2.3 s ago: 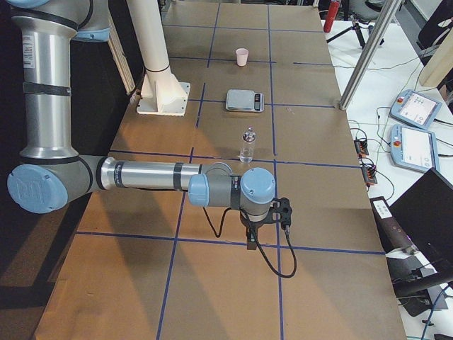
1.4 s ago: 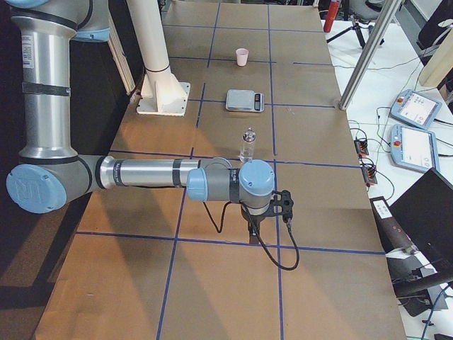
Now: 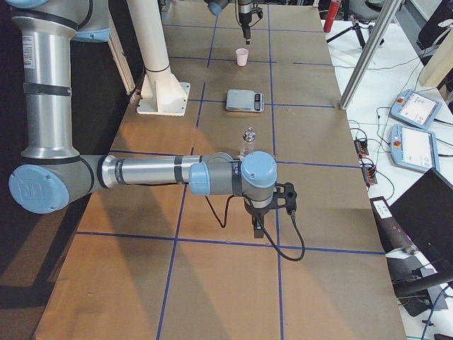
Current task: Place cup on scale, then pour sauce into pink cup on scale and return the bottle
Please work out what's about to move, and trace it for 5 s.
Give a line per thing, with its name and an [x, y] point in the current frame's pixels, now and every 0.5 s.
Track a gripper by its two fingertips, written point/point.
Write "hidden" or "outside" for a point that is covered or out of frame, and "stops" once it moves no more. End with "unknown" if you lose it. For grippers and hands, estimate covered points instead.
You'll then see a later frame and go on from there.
pink cup: [242, 57] [242, 57] [242, 57] [242, 55] [242, 54] [243, 59] [245, 66] [246, 73] [244, 80] [242, 86] [242, 91]
robot's left gripper: [245, 37]/[248, 43] [244, 44]/[246, 50] [241, 47]/[242, 53] [239, 50]/[240, 55] [240, 51]/[240, 51] [247, 46]/[247, 46] [247, 56]/[248, 57] [240, 72]/[240, 72] [238, 81]/[238, 82] [238, 85]/[238, 85] [239, 86]/[239, 86]
robot's right gripper: [256, 206]/[258, 232] [256, 206]/[258, 231] [257, 206]/[258, 231] [257, 205]/[258, 230] [257, 204]/[259, 230] [257, 204]/[259, 229] [256, 201]/[258, 226] [257, 200]/[259, 225] stops

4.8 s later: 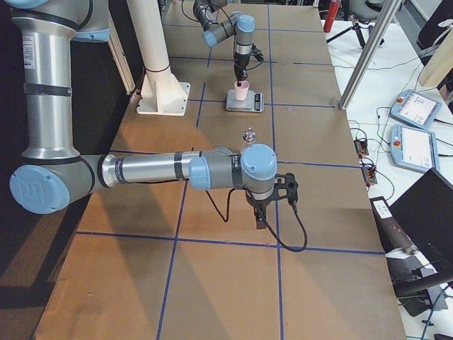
robot's left gripper: [239, 85]/[239, 85] [240, 87]/[240, 87] [240, 84]/[243, 88] [239, 71]/[245, 78] [251, 46]/[256, 52] [263, 21]/[267, 27] [269, 3]/[270, 11] outside/[270, 4] stops
robot's right gripper: [258, 197]/[260, 222] [258, 197]/[260, 223] [258, 197]/[260, 223] [257, 191]/[260, 216] [247, 145]/[246, 168] [239, 115]/[234, 135] [239, 112]/[233, 129] [237, 114]/[233, 129] [242, 130]/[239, 143] [247, 136]/[244, 148] [249, 137]/[246, 149]

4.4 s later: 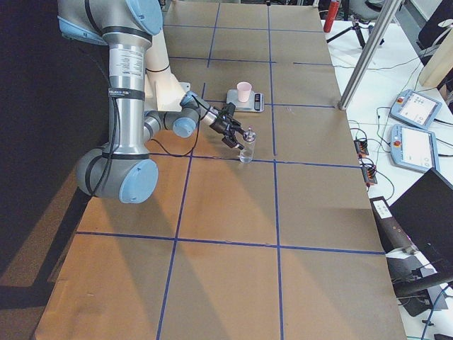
clear glass sauce bottle: [248, 147] [248, 147] [248, 147] [250, 143] [251, 129] [253, 108] [252, 97] [252, 94] stops
robot's right gripper: [246, 136]/[243, 148] [249, 137]/[246, 149] [250, 142]/[247, 153] [253, 143]/[251, 152] [254, 126]/[255, 133] [254, 105]/[258, 108] [252, 99]/[256, 94] [253, 97]/[257, 86] [253, 96]/[257, 84] [254, 93]/[258, 80] [255, 91]/[258, 78]

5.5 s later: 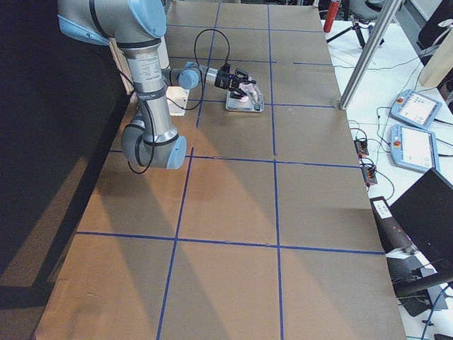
clear glass sauce bottle: [253, 93] [251, 90] [250, 87] [249, 87] [254, 103] [259, 120] [258, 131] [257, 141] [255, 147] [252, 147] [249, 147]
robot's right gripper: [253, 95]/[256, 84] [251, 97]/[255, 88] [250, 90]/[254, 84] [251, 87]/[255, 86] [262, 93]/[264, 98] [263, 115]/[264, 124] [261, 131]/[262, 141] [260, 140]/[259, 150] [258, 144]/[258, 153] [255, 143]/[255, 152] [252, 138]/[252, 151]

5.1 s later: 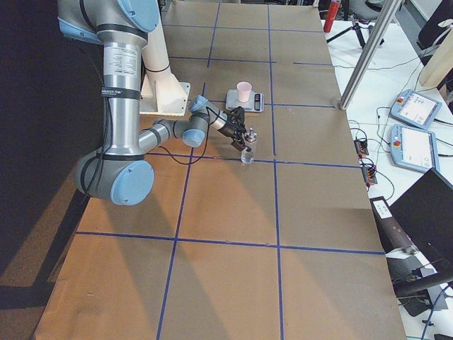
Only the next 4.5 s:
robot's right gripper: [250, 137]/[250, 151] [233, 147]/[233, 160] [227, 139]/[228, 152] [239, 156]/[246, 174] [243, 192]/[250, 215] [245, 202]/[251, 226] [247, 202]/[252, 225] [253, 212]/[257, 235] [257, 214]/[261, 239] [261, 213]/[264, 238]

